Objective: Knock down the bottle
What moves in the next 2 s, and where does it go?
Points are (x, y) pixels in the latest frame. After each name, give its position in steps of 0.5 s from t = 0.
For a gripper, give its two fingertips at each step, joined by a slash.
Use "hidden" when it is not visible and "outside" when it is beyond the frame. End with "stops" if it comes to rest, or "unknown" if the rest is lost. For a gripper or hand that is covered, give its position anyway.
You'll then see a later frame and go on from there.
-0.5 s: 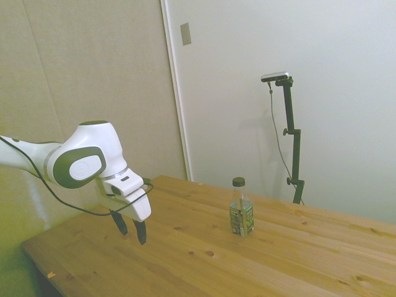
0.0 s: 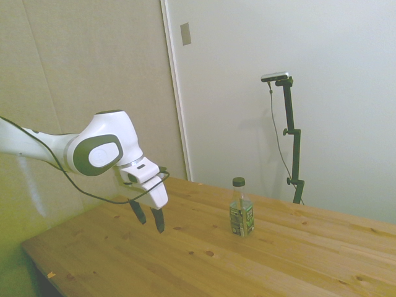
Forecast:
gripper: (160, 228)/(144, 221) (196, 214)/(179, 208) (225, 199)/(214, 197) (237, 190)/(233, 190) (243, 182)/(243, 182)

